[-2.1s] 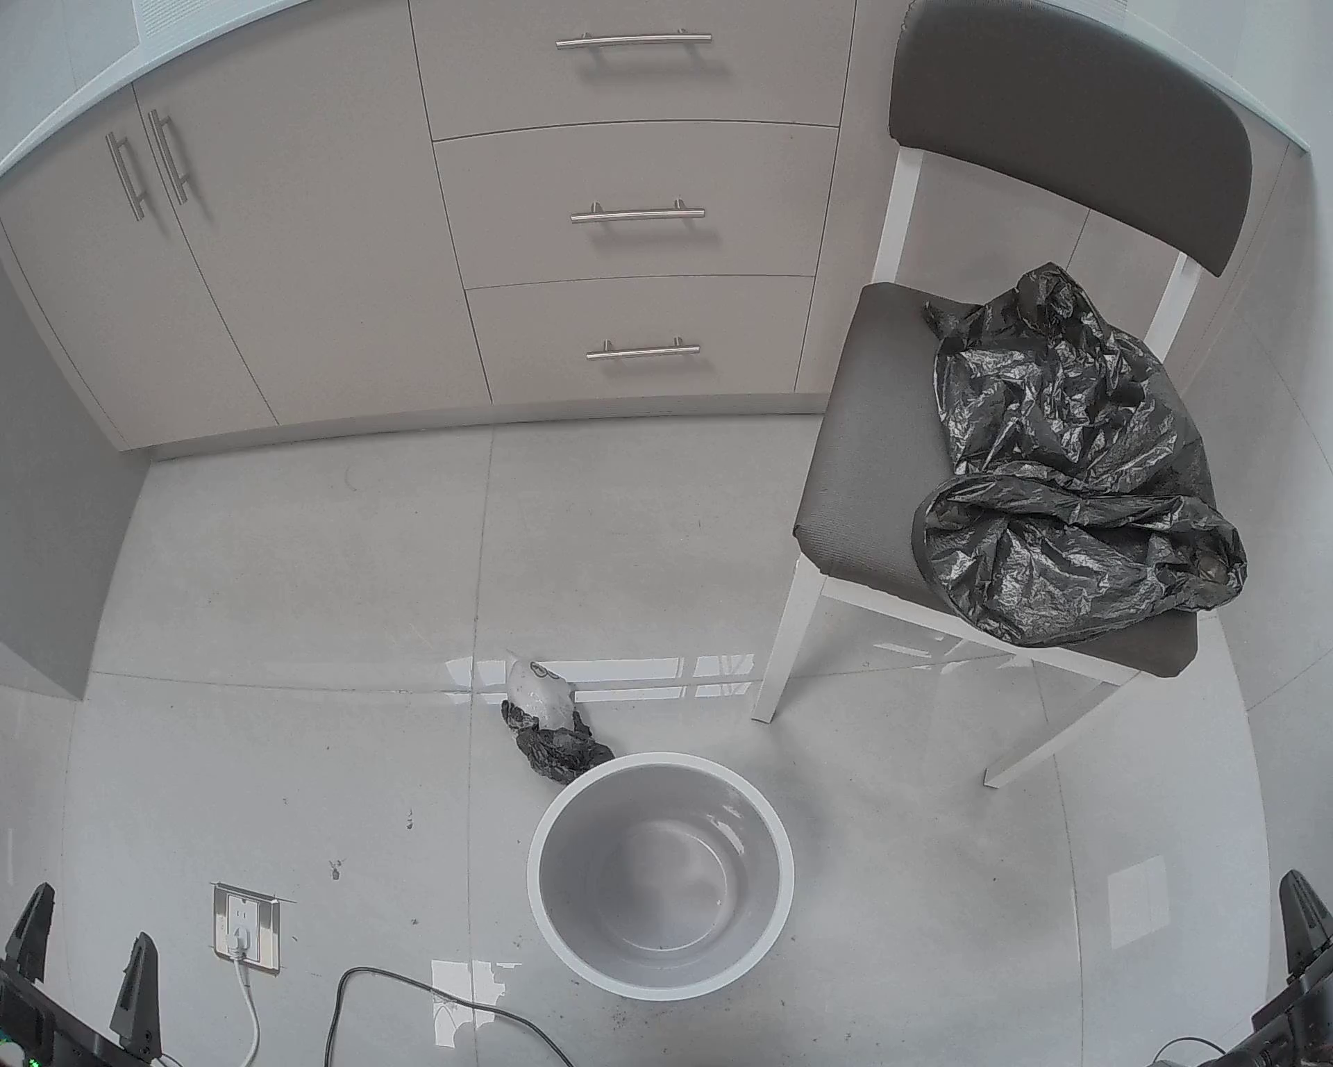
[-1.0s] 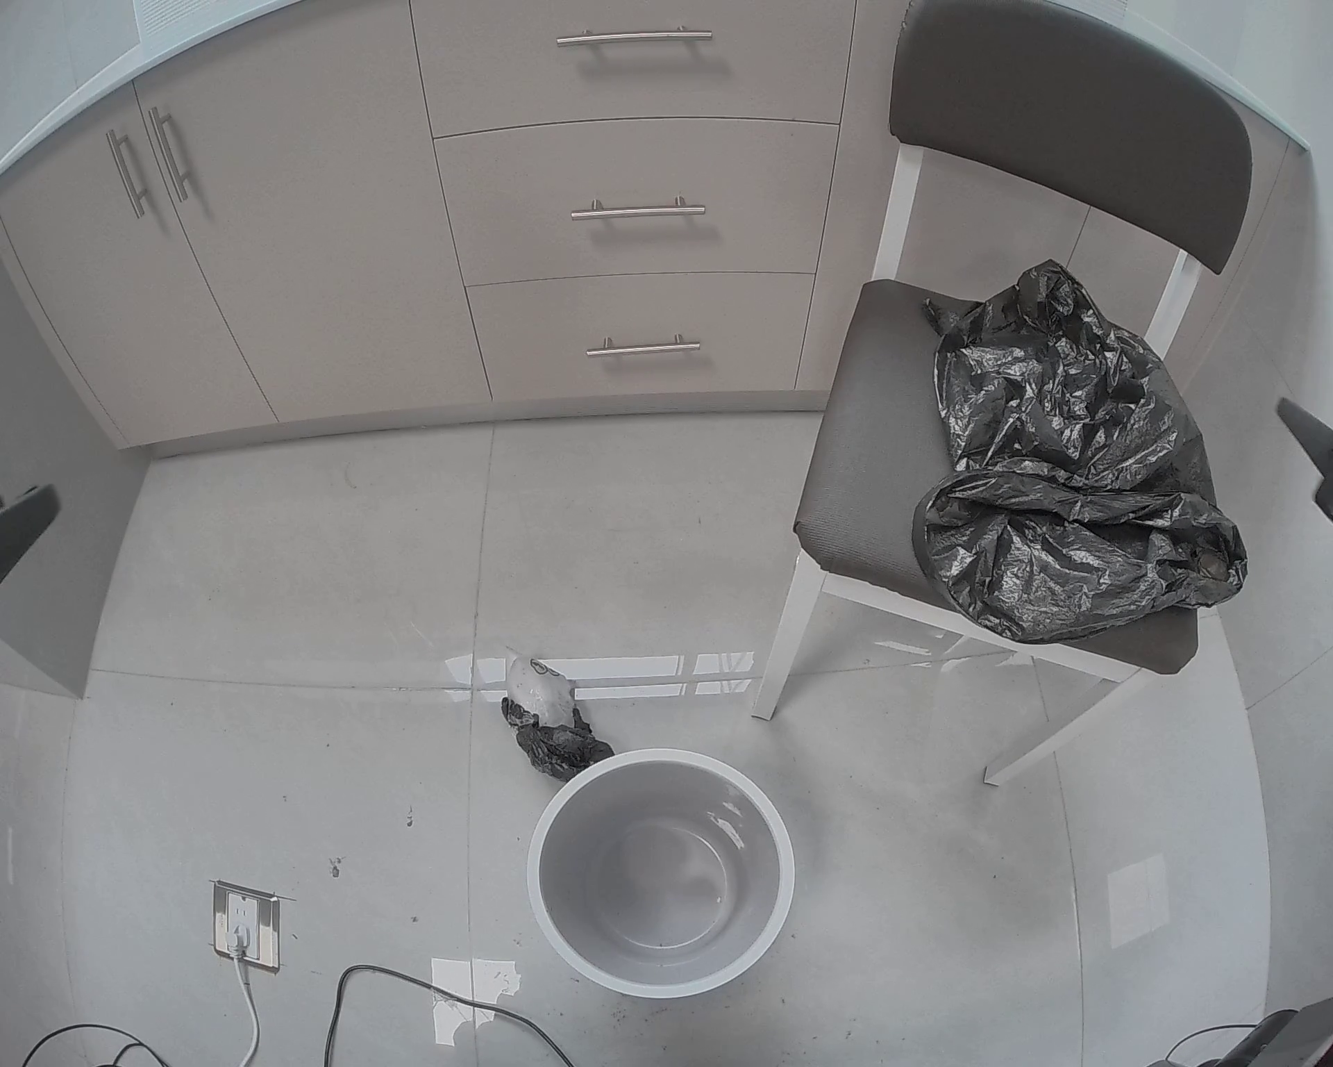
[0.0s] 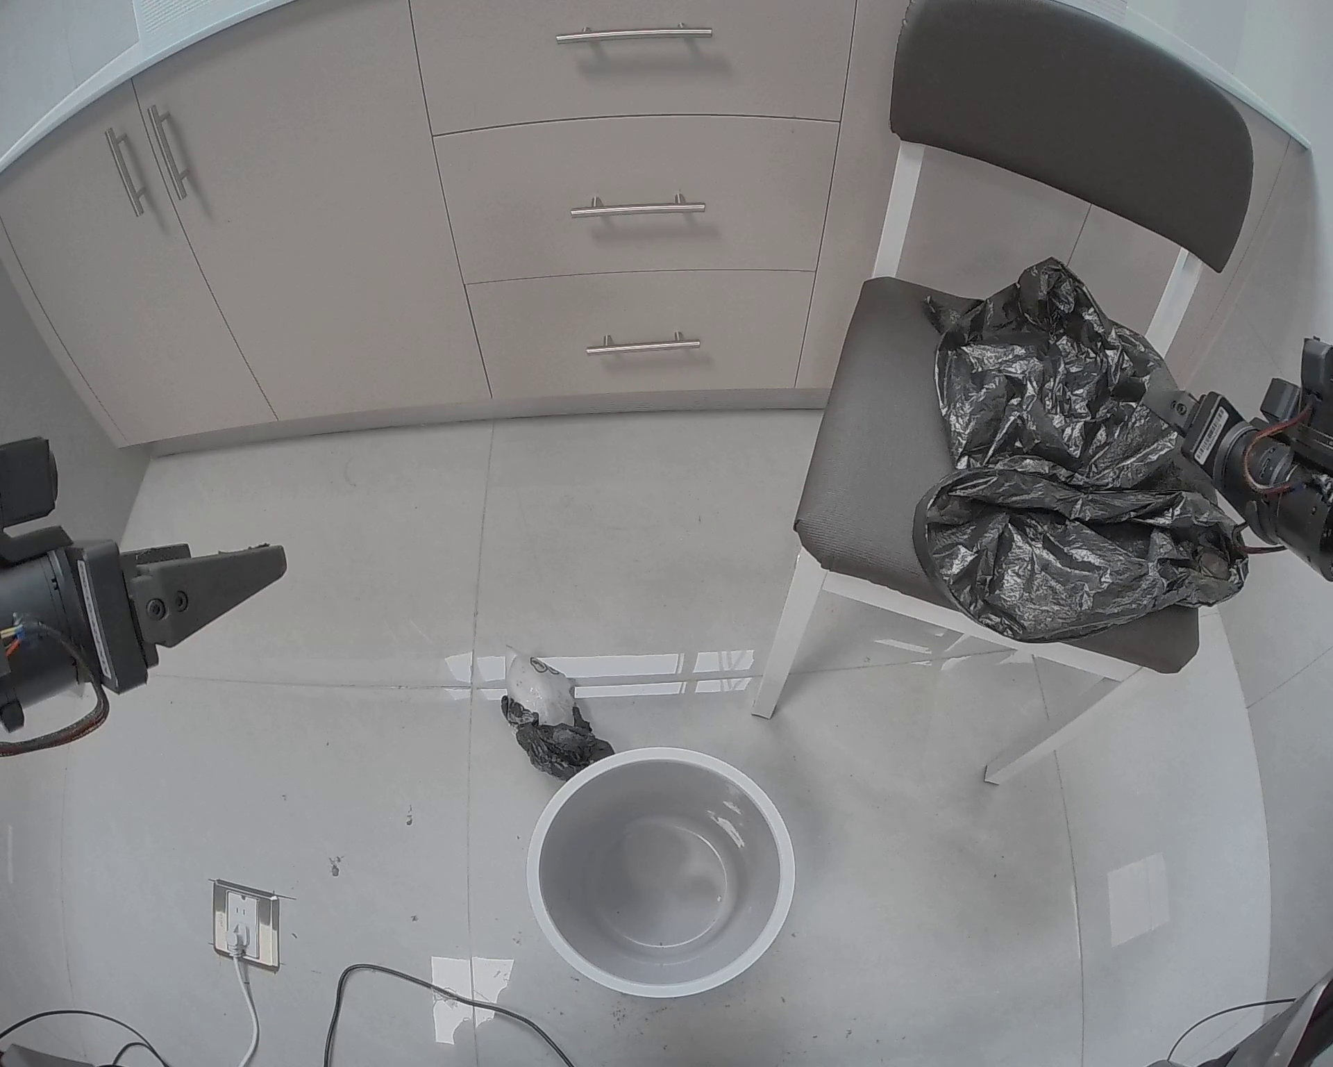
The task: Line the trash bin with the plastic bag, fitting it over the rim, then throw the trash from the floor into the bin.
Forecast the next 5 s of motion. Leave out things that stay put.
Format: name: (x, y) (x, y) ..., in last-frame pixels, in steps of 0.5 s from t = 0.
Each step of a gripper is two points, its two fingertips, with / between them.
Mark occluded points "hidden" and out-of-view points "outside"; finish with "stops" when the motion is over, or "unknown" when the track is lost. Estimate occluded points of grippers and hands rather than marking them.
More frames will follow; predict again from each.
black plastic bag: (1071, 471) (1071, 471) (1071, 471) (1071, 471) (1071, 471) (1071, 471) (1071, 471) (1067, 471) (1063, 471) (1026, 466) (992, 467)
robot's left gripper: (189, 559)/(279, 562) (185, 570)/(274, 575) (186, 579)/(275, 586) (191, 583)/(281, 591) (198, 587)/(290, 596) (212, 584)/(305, 589) (217, 589)/(311, 594) (218, 585)/(311, 592) (220, 586)/(312, 593) (209, 582)/(294, 573) (202, 583)/(285, 573)
robot's right gripper: (1154, 399)/(1219, 464) (1218, 439)/(1288, 448) (1218, 475)/(1288, 451) (1204, 516)/(1273, 486) (1209, 523)/(1277, 505) (1221, 556)/(1287, 541) (1189, 562)/(1255, 561) (1205, 575)/(1208, 576) (1206, 560)/(1209, 561) (1181, 539)/(1183, 543) (1176, 525)/(1177, 529)

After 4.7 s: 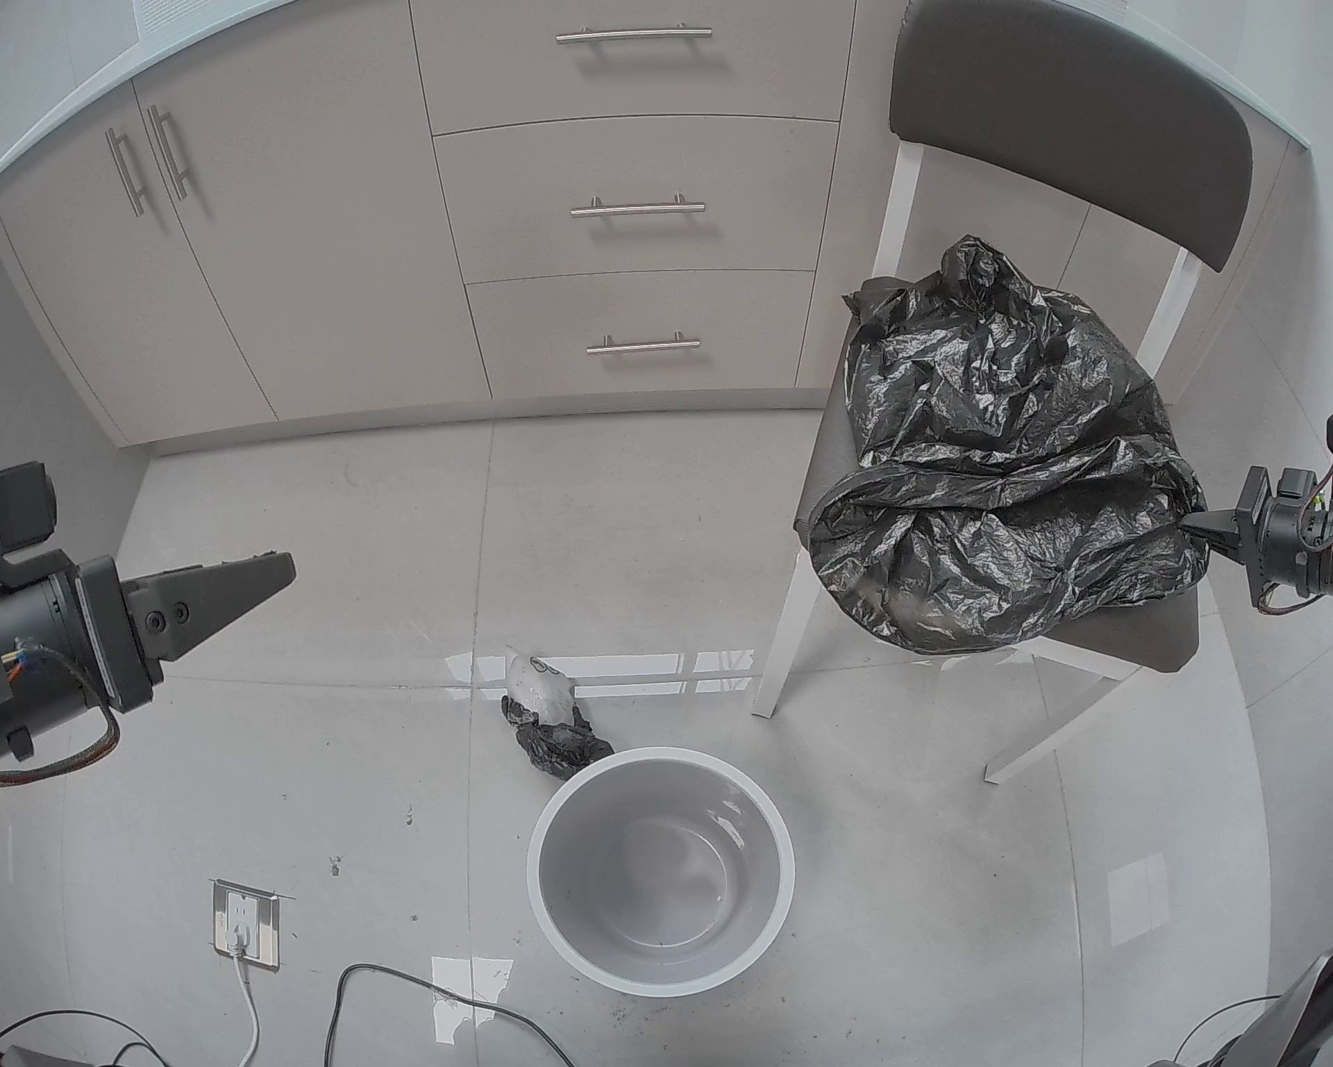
black plastic bag: (1004, 463) (985, 470) (986, 491) (994, 499) (1010, 491) (1023, 470) (1028, 437) (1033, 412) (1040, 399) (1046, 386) (1033, 411)
robot's left gripper: (204, 580)/(287, 570) (203, 587)/(286, 579) (247, 596)/(328, 596) (318, 619)/(432, 632) (406, 565)/(549, 598) (578, 666)/(733, 742) (645, 715)/(799, 790) (671, 650)/(827, 703) (693, 626)/(849, 673) (727, 624)/(887, 673) (775, 661)/(935, 720)
robot's right gripper: (1185, 524)/(1186, 528) (1170, 524)/(1170, 528) (1189, 534)/(1187, 537) (1196, 496)/(1193, 500) (1199, 380)/(1195, 387) (1221, 235)/(1217, 243) (1215, 167)/(1212, 176) (1236, 166)/(1232, 176) (1261, 159)/(1256, 169) (1254, 164)/(1250, 174) (1244, 160)/(1239, 169)

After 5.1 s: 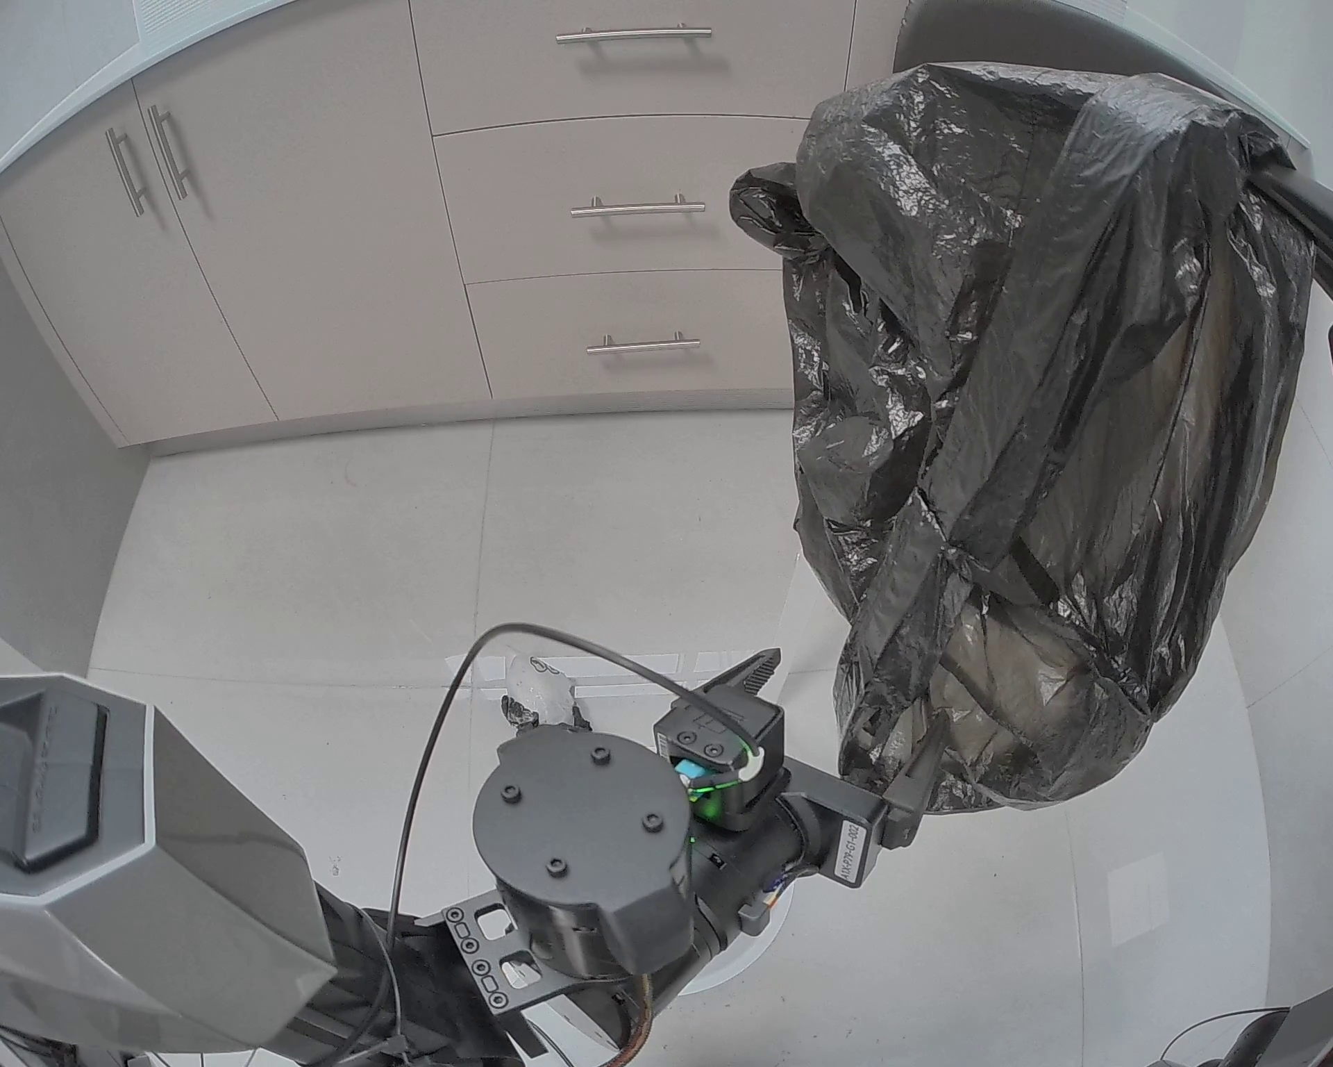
black plastic bag: (1031, 417) (1008, 396) (1016, 411) (903, 501) (789, 592) (623, 622) (541, 662) (606, 721) (569, 640) (531, 609) (528, 624)
robot's left gripper: (779, 666)/(938, 725) (759, 667)/(916, 720) (801, 670)/(808, 672) (762, 608)/(771, 610) (570, 598)/(574, 597) (522, 640)/(523, 637) (551, 668)/(552, 666) (563, 646)/(562, 642) (519, 543)/(516, 537) (511, 534)/(508, 528) (533, 560)/(530, 554)
robot's right gripper: (1244, 159)/(1239, 169) (1248, 162)/(1243, 172) (1251, 179)/(1247, 188) (1234, 284)/(1229, 293) (1169, 589)/(1166, 595) (1116, 847)/(1115, 848) (1106, 884)/(1105, 884) (951, 806)/(1019, 775) (795, 872)/(911, 808) (703, 807)/(829, 754) (681, 760)/(810, 717)

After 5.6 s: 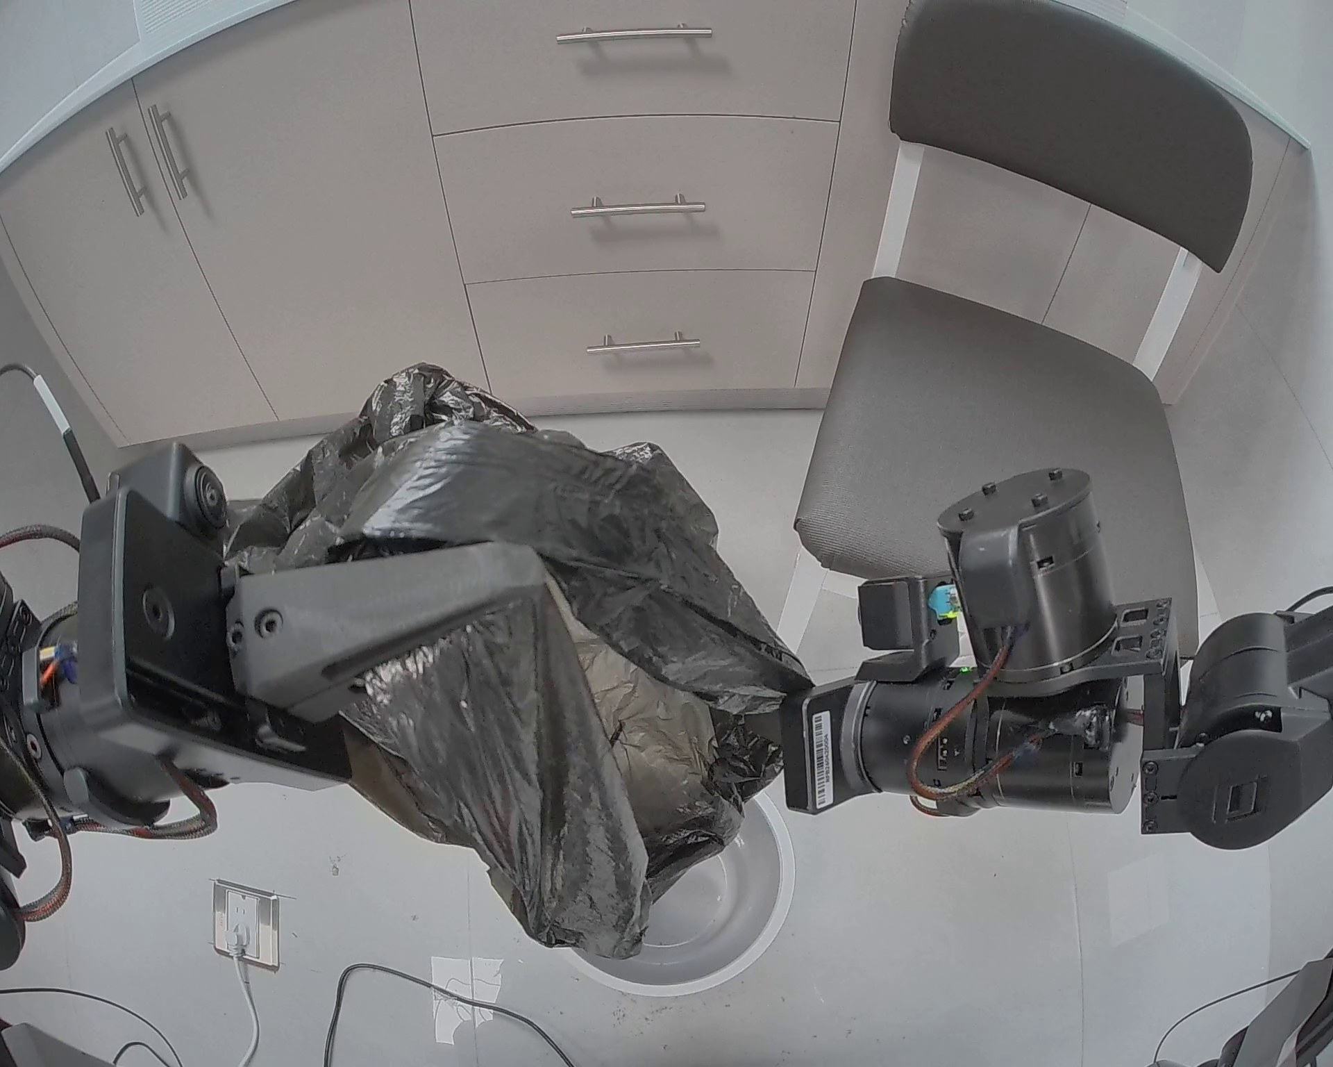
black plastic bag: (525, 642) (632, 690) (766, 757) (764, 838) (742, 871) (705, 879) (642, 885) (632, 881) (627, 875) (636, 861) (646, 877)
robot's left gripper: (528, 582)/(525, 576) (531, 629)/(528, 624) (649, 740)/(650, 738) (681, 844)/(683, 843) (677, 896)/(679, 894) (634, 876)/(637, 874) (574, 889)/(576, 888) (563, 883)/(565, 882) (575, 850)/(577, 848) (574, 829)/(577, 828) (548, 833)/(552, 833)
robot's right gripper: (750, 712)/(754, 711) (828, 754)/(831, 753) (907, 848)/(908, 847) (873, 921)/(874, 920) (828, 959)/(830, 958) (783, 947)/(785, 947) (704, 963)/(707, 963) (685, 949)/(688, 948) (693, 913)/(696, 912) (705, 883)/(709, 883) (725, 906)/(729, 905)

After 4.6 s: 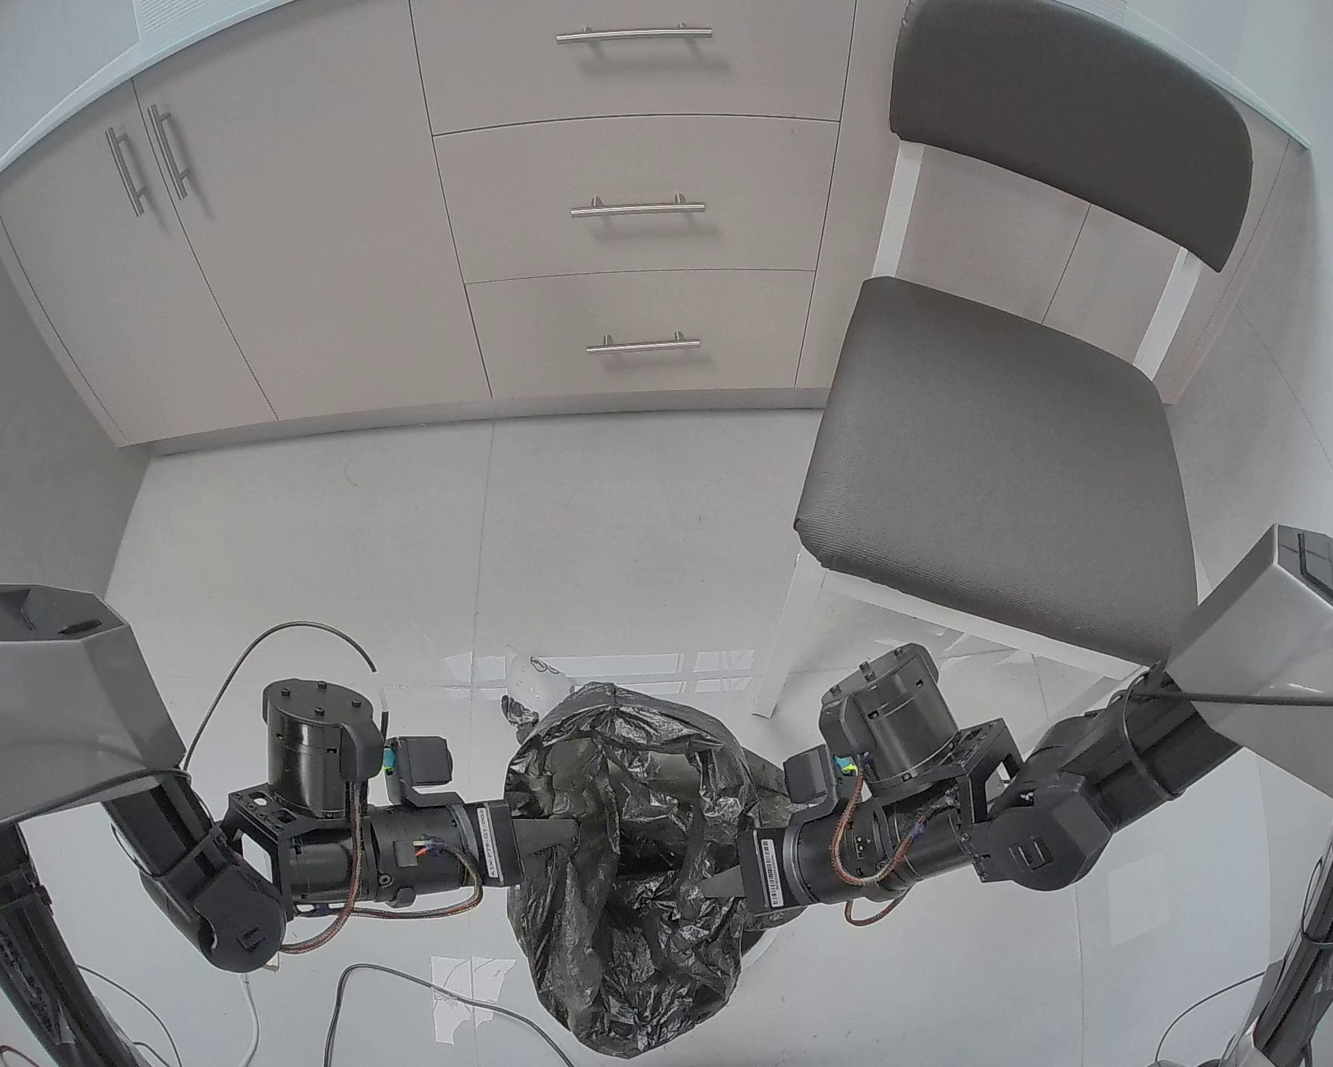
black plastic bag: (637, 859) (647, 880) (658, 899) (661, 907) (660, 899) (657, 882) (652, 865) stops
robot's left gripper: (573, 831)/(576, 831) (539, 830)/(543, 831) (532, 839)/(536, 840) (540, 844)/(544, 845) (517, 817)/(521, 818) (522, 803)/(526, 803) (526, 774)/(529, 774) (530, 771)/(534, 771) stops
robot's right gripper: (707, 887)/(710, 887) (731, 910)/(735, 909) (782, 933)/(785, 932) (790, 935)/(794, 934) (797, 919)/(800, 918) (803, 901)/(807, 900) (797, 875)/(801, 873) (811, 864)/(817, 863) (761, 863)/(858, 834) (699, 865)/(804, 824) (677, 830)/(778, 794)

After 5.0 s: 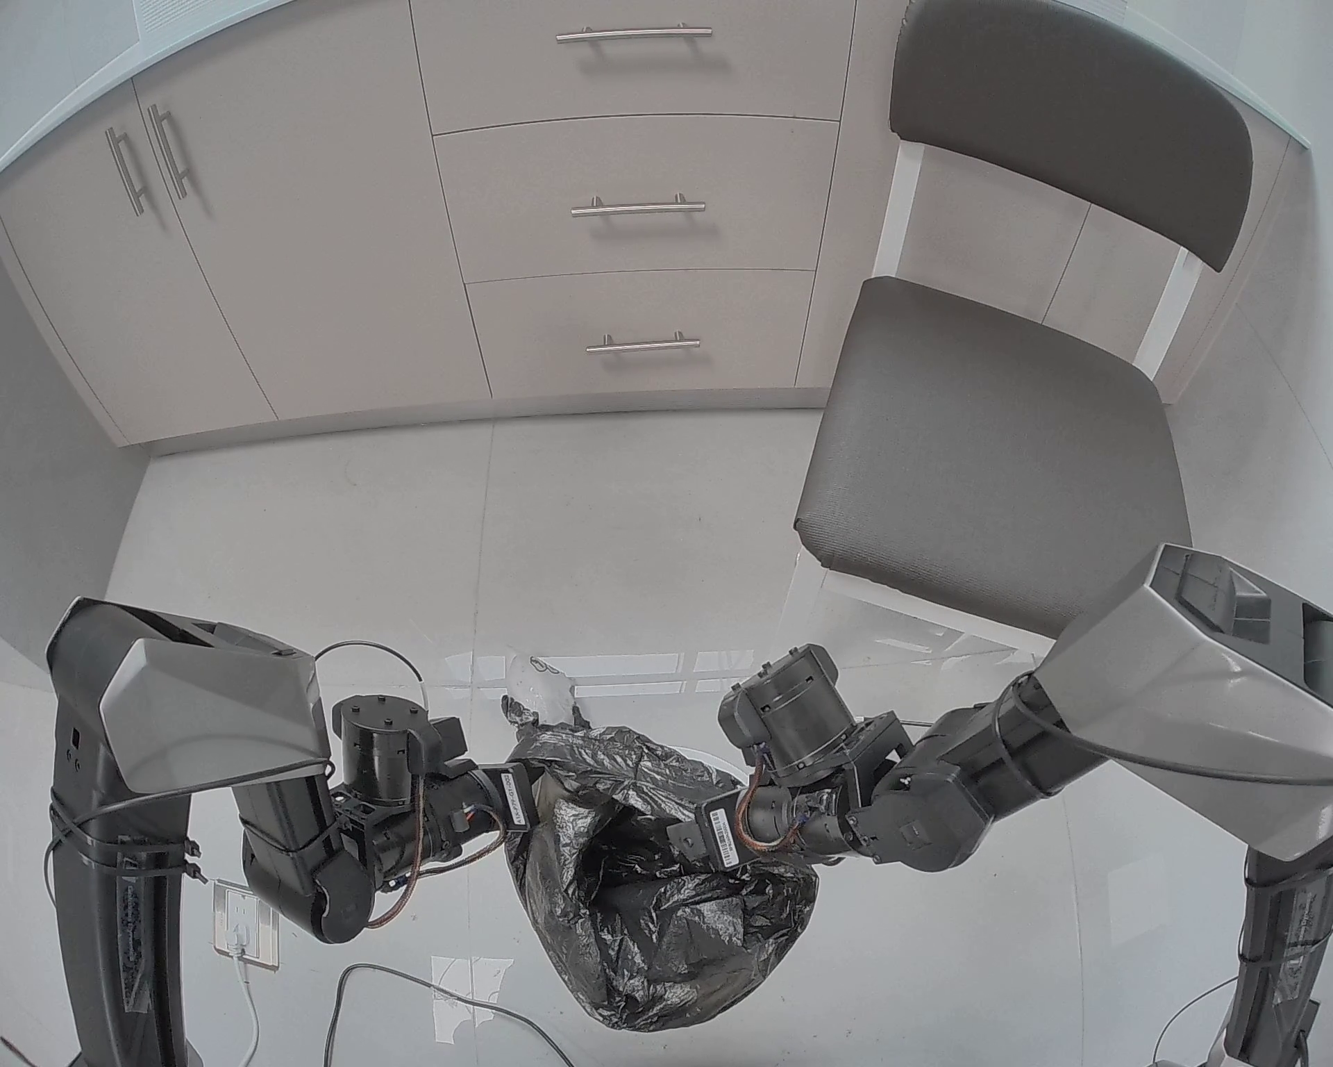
robot's left gripper: (538, 769)/(542, 769) (546, 769)/(549, 769) (556, 757)/(559, 757) (562, 759)/(565, 759) (563, 763)/(567, 763) (548, 769)/(552, 769) (534, 773)/(541, 773) (498, 760)/(584, 753) (492, 764)/(577, 755) stops
robot's right gripper: (677, 829)/(777, 792) (696, 788)/(795, 755) (707, 740)/(802, 713) (710, 725)/(803, 702) (719, 721)/(809, 701) (722, 727)/(811, 708) (721, 725)/(811, 707) (721, 724)/(810, 706) (726, 725)/(814, 708) (736, 750)/(832, 724) (726, 817)/(825, 781)

